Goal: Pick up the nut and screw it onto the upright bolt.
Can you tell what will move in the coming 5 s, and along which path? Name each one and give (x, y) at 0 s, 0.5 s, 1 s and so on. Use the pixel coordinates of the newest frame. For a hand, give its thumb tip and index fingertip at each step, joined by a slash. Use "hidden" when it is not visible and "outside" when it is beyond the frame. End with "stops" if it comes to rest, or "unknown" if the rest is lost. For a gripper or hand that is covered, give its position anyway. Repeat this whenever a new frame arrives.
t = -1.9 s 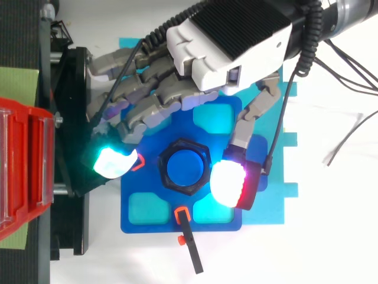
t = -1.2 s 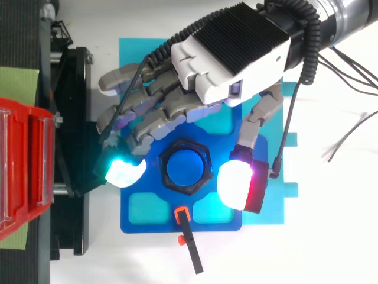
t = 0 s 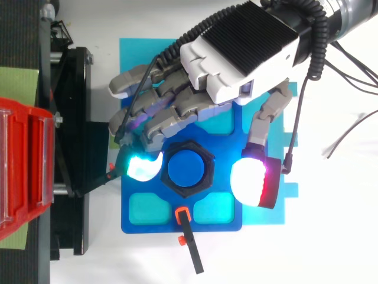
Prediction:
five-fingered robot hand: (246, 187)/(145, 169) (251, 180)/(151, 161) (254, 170)/(155, 151) (256, 161)/(161, 142) (263, 149)/(187, 130) (273, 148)/(204, 125) (284, 159)/(172, 147) (275, 170)/(150, 159) (265, 183)/(139, 175) (256, 197)/(136, 186) (248, 206)/(130, 195)

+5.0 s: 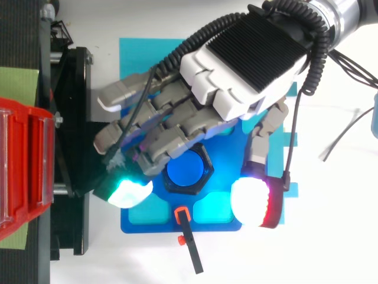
five-fingered robot hand: (248, 206)/(130, 195) (223, 194)/(103, 176) (192, 198)/(74, 170) (206, 199)/(89, 171) (220, 201)/(104, 172) (238, 196)/(121, 160) (257, 192)/(138, 147) (227, 216)/(128, 173) (225, 230)/(135, 190) (225, 224)/(142, 184) (219, 213)/(142, 175)

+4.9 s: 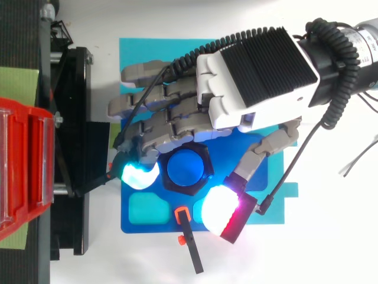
five-fingered robot hand: (218, 215)/(141, 177) (221, 205)/(146, 166) (224, 195)/(149, 155) (228, 188)/(159, 145) (233, 180)/(168, 135) (237, 175)/(174, 129) (243, 174)/(163, 129) (246, 181)/(141, 135) (233, 208)/(133, 166) (233, 213)/(135, 172) (236, 212)/(140, 171)

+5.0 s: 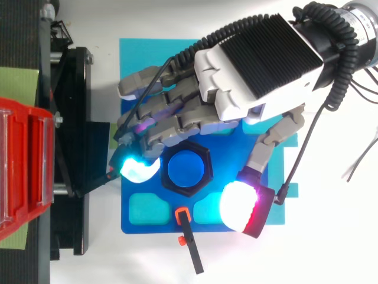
five-fingered robot hand: (236, 212)/(140, 171) (240, 205)/(145, 165) (248, 191)/(155, 152) (256, 177)/(164, 139) (260, 172)/(168, 135) (262, 172)/(169, 134) (290, 166)/(180, 122) (325, 158)/(194, 107) outside outside outside

